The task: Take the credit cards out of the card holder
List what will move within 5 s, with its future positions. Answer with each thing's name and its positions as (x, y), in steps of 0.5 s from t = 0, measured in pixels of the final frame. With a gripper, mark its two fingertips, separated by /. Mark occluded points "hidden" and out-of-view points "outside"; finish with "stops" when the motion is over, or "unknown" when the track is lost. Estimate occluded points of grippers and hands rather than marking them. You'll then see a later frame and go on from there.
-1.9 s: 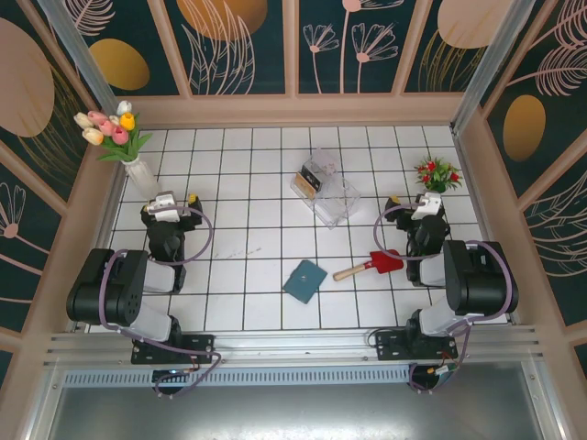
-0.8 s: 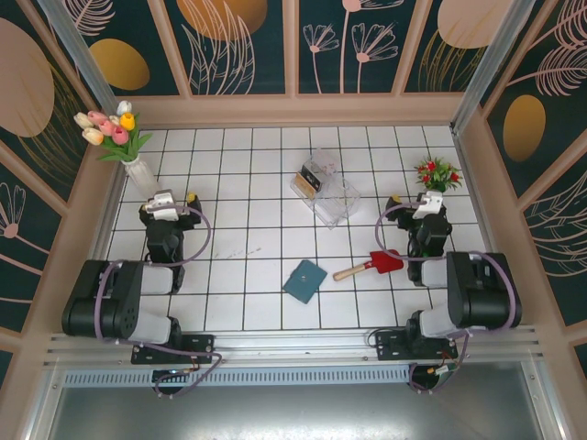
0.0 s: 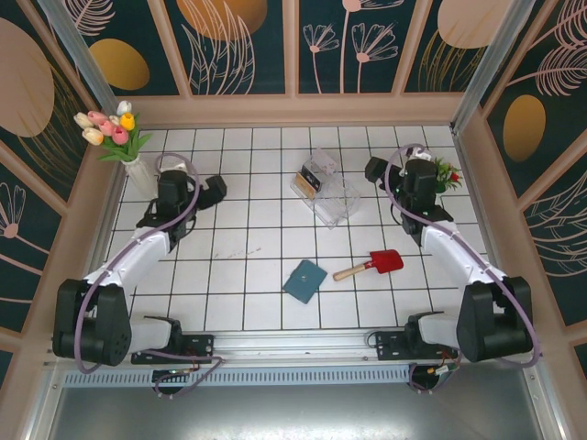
teal card holder: (305, 280) (305, 280) (305, 280) (305, 280) (304, 280) (294, 273) (274, 257) (271, 254) (271, 254) (272, 252) (277, 250)
robot's left gripper: (191, 191)/(218, 179) (277, 223)/(307, 224) (298, 254)/(326, 267) (303, 256)/(330, 271) (301, 264)/(327, 279) (295, 256)/(315, 268) (269, 230)/(293, 246) (253, 224)/(283, 224) (249, 273)/(258, 265) (260, 265)/(265, 260) (259, 255)/(263, 252)
robot's right gripper: (391, 164)/(422, 175) (386, 172)/(415, 186) (388, 173)/(418, 188) (390, 176)/(420, 190) (390, 175)/(419, 190) (390, 174)/(419, 189) (380, 167)/(409, 181) (334, 164)/(361, 169) (277, 203)/(295, 201) (276, 220)/(288, 217) (285, 225)/(293, 222)

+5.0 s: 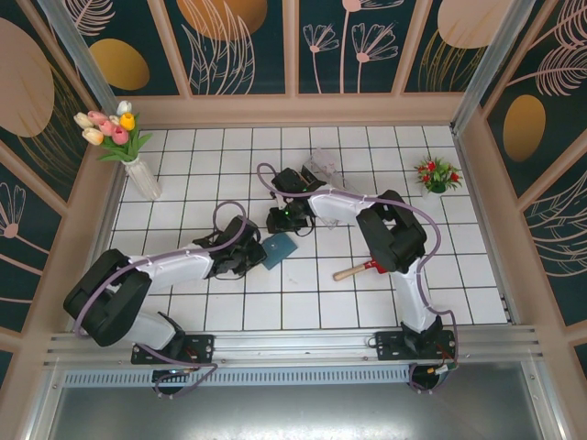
teal card holder: (277, 250) (281, 252) (280, 254) (281, 254) (277, 250) (274, 245) (273, 244) (273, 244) (278, 238) (281, 228) (281, 226)
robot's left gripper: (259, 255)/(263, 252) (263, 245)/(270, 241) (255, 250)/(268, 241) (266, 259)/(277, 249) (265, 255)/(273, 248) (257, 240)/(268, 232) (256, 249)/(266, 244) (259, 247)/(267, 243) (266, 242)/(269, 241) (273, 225)/(274, 225) (272, 225)/(272, 225)
robot's right gripper: (285, 225)/(293, 222) (301, 234)/(311, 231) (298, 234)/(310, 231) (299, 245)/(307, 242) (298, 247)/(304, 246) (295, 242)/(303, 241) (290, 229)/(298, 229) (290, 232)/(297, 233) (292, 228)/(299, 229) (293, 214)/(304, 216) (294, 216)/(305, 217)

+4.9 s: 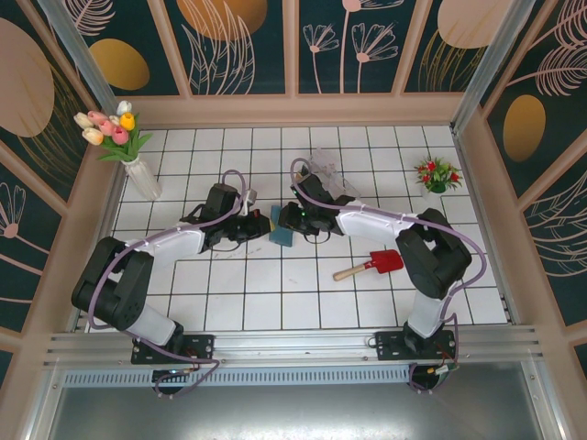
teal card holder: (282, 225) (279, 227) (275, 229) (275, 230) (275, 230) (274, 231) (273, 231) stops
robot's left gripper: (272, 225)/(273, 225) (271, 226)/(271, 226) (267, 228)/(268, 228) (268, 228)/(268, 228) (269, 228)/(269, 228) (267, 228)/(268, 228) (265, 230)/(265, 230) (263, 231)/(267, 230) (247, 224)/(270, 215) (232, 206)/(255, 189) (233, 204)/(254, 185)
robot's right gripper: (296, 215)/(306, 217) (294, 217)/(305, 218) (305, 223)/(316, 224) (289, 219)/(298, 219) (291, 220)/(297, 221) (298, 220)/(299, 220) (311, 225)/(317, 226) (305, 223)/(312, 224) (303, 221)/(305, 222) (297, 211)/(299, 211) (290, 210)/(292, 210)

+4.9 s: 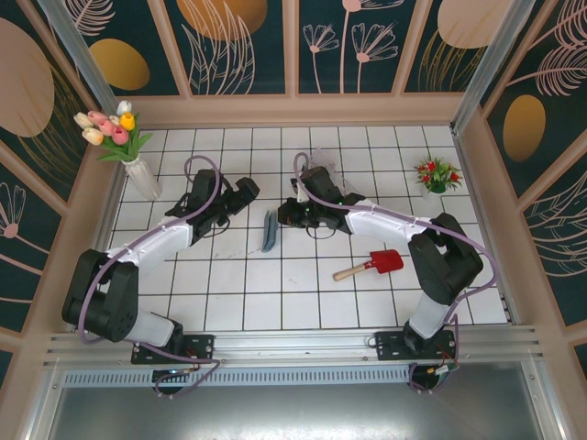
robot's left gripper: (233, 204)/(254, 185) (233, 192)/(255, 174) (233, 209)/(256, 193) (243, 231)/(262, 221) (249, 233)/(262, 226) (251, 233)/(265, 226) (259, 233)/(269, 227) (271, 230)/(278, 226) (280, 234)/(286, 231) (281, 237)/(288, 234) (277, 234)/(281, 232)
robot's right gripper: (291, 211)/(293, 211) (286, 206)/(288, 206) (309, 212)/(311, 212) (312, 222)/(314, 222) (312, 224)/(314, 224) (311, 227)/(313, 227) (309, 230)/(311, 230) (307, 225)/(313, 225) (312, 208)/(320, 210) (300, 211)/(308, 213) (300, 219)/(304, 220)

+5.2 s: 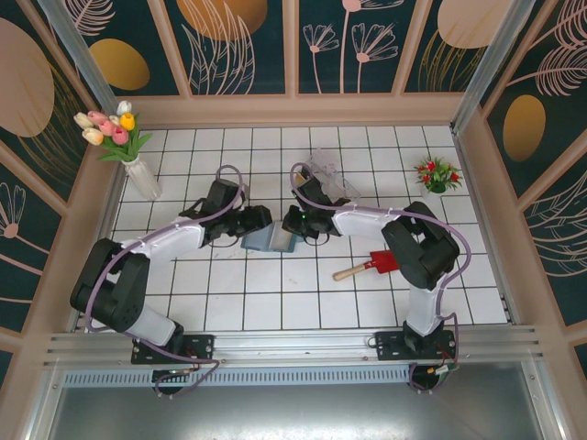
robot's left gripper: (258, 222)/(271, 216) (248, 231)/(264, 224) (250, 234)/(268, 226) (250, 233)/(269, 227) (253, 235)/(270, 230) (259, 231)/(273, 227) (272, 234)/(285, 230) (274, 237)/(286, 233) (266, 231)/(273, 228) (257, 222)/(263, 219) (274, 231)/(279, 228)

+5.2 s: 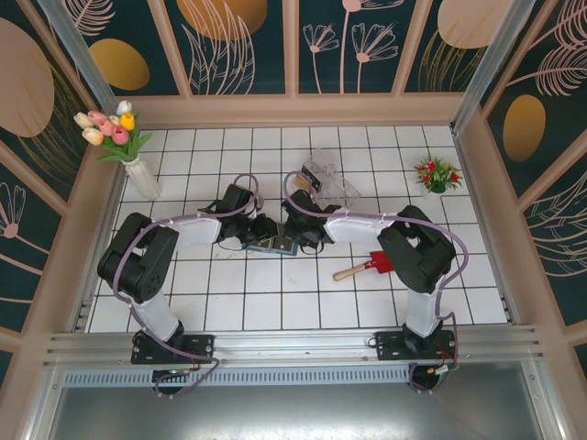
black credit card: (283, 236) (283, 236) (283, 236) (283, 236) (280, 237) (275, 237) (274, 238) (274, 238) (260, 228) (262, 186) (269, 162)
robot's left gripper: (274, 233)/(279, 231) (274, 235)/(279, 233) (275, 234)/(279, 232) (276, 233)/(277, 233) (269, 236)/(270, 235) (266, 236)/(266, 236) (266, 237)/(266, 237) (268, 237)/(270, 236) (255, 227)/(255, 226) (258, 181)/(259, 180) (264, 161)/(264, 161)
robot's right gripper: (304, 226)/(309, 227) (303, 226)/(308, 227) (303, 226)/(308, 227) (302, 226)/(307, 228) (302, 226)/(307, 228) (294, 218)/(299, 219) (292, 226)/(297, 227) (292, 227)/(297, 228) (296, 222)/(302, 224) (290, 169)/(303, 175) (290, 151)/(294, 154)

